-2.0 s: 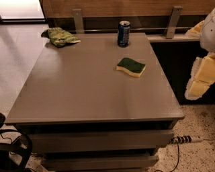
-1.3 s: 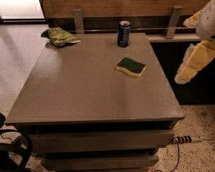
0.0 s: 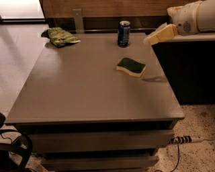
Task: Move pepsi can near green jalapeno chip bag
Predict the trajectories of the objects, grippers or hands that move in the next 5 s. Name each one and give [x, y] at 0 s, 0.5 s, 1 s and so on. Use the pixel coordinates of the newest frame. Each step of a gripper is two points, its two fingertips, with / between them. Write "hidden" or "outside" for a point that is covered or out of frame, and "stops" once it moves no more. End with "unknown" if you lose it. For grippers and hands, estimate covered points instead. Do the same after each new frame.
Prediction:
white robot gripper with yellow fingers: [146, 42]/[168, 10] [141, 40]/[165, 14] [139, 36]/[163, 15] [136, 36]/[161, 19] [130, 36]/[156, 22] [126, 35]/[151, 23] [122, 35]/[146, 25] [120, 35]/[142, 25] [119, 33]/[135, 25] [119, 31]/[128, 26] [119, 31]/[128, 26]

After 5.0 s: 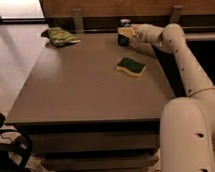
blue pepsi can: [124, 33] [122, 29] [120, 26] [116, 23] [107, 20] [98, 20] [90, 22] [87, 23] [84, 25] [82, 29] [80, 32]
white robot gripper with yellow fingers: [119, 31]/[128, 26] [116, 27]/[125, 22] [114, 24]/[123, 19] [109, 21]/[119, 15] [100, 19]/[111, 13] [90, 19]/[101, 13] [82, 21]/[92, 15] [79, 22]/[89, 16] [77, 24]/[86, 17] [75, 28]/[84, 22] [72, 31]/[82, 26]

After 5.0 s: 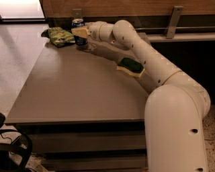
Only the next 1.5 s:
blue pepsi can: [80, 32] [77, 36] stops
white robot gripper with yellow fingers: [72, 31]/[82, 26] [69, 35]/[79, 29] [69, 36]/[78, 30] [69, 36]/[78, 30]

